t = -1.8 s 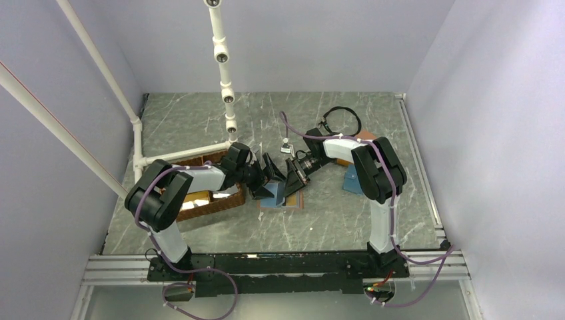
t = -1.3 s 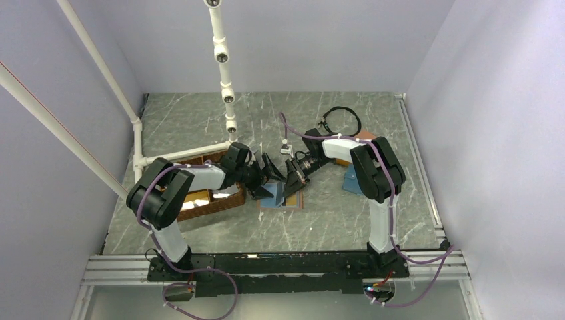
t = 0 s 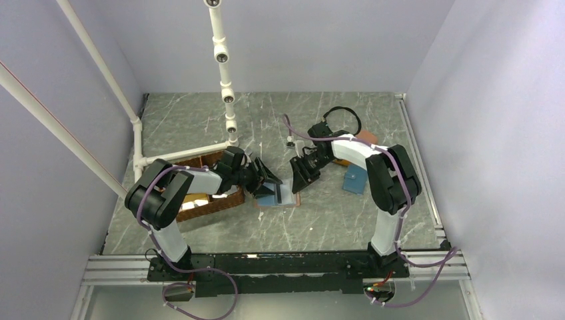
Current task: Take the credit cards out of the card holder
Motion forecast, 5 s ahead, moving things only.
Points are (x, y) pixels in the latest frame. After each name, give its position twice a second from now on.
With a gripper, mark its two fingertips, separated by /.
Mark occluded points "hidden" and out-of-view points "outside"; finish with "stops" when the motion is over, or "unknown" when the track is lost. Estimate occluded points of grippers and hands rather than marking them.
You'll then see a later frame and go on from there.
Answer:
black credit card: (282, 193) (282, 192) (282, 192) (284, 189) (284, 187) (286, 184) (288, 182) stops
robot's left gripper: (274, 192)/(281, 182) (273, 191)/(279, 184) (278, 186)/(283, 179) (273, 186)/(283, 172) (276, 188)/(284, 175) (279, 186)/(285, 175) (282, 183)/(285, 177) (283, 180)/(283, 180) (283, 185)/(289, 176) (282, 188)/(289, 180) (286, 184)/(286, 184)
robot's right gripper: (293, 192)/(297, 190) (281, 195)/(286, 195) (278, 196)/(283, 196) (287, 196)/(287, 196) (288, 193)/(288, 193) (289, 191)/(289, 191) (290, 189)/(290, 189) (291, 188)/(291, 189) stops

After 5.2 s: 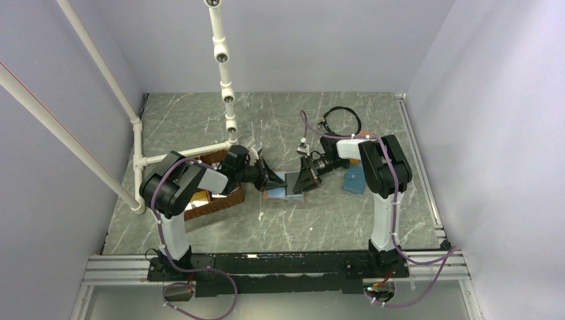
brown card holder with blue sleeves: (284, 187) (284, 193) (284, 199) (283, 202) (281, 203) (280, 202) (283, 200) (286, 199) stops
black credit card: (292, 184) (292, 189) (290, 194) stops
robot's left gripper: (287, 185)/(287, 185) (284, 191)/(284, 191) (283, 196)/(283, 196) (281, 199)/(281, 199) (280, 201)/(280, 201) (278, 200)/(278, 200) (275, 203)/(275, 203) (274, 203)/(277, 200) (273, 201)/(280, 193) stops
robot's right gripper: (293, 191)/(294, 193) (297, 192)/(300, 192) (303, 188)/(308, 187) (298, 193)/(301, 192) (300, 193)/(300, 193) (301, 192)/(301, 192) (301, 189)/(302, 189) (302, 185)/(302, 185) (306, 186)/(307, 185) (302, 187)/(308, 184) (298, 192)/(303, 190)

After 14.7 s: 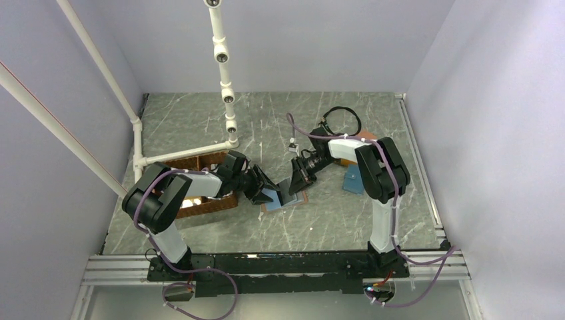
black credit card: (286, 192) (286, 188) (286, 187) (287, 186) (288, 183) (288, 183) (286, 186) (281, 187) (277, 188) (257, 179) (220, 176)
robot's left gripper: (272, 199)/(279, 189) (274, 195)/(280, 185) (277, 190)/(282, 180) (281, 185)/(284, 176) (282, 180)/(283, 177) (283, 179)/(283, 179) (279, 183)/(279, 183) (273, 185)/(273, 185) (270, 186)/(270, 186) (253, 174)/(253, 174) (212, 170)/(212, 170)
robot's right gripper: (289, 193)/(291, 193) (290, 190)/(290, 190) (289, 188)/(289, 188) (290, 187)/(290, 187) (292, 186)/(292, 186) (293, 188)/(293, 188) (293, 191)/(293, 191) (295, 195)/(295, 195) (297, 196)/(298, 197) (299, 195)/(301, 196) (300, 195)/(302, 195)

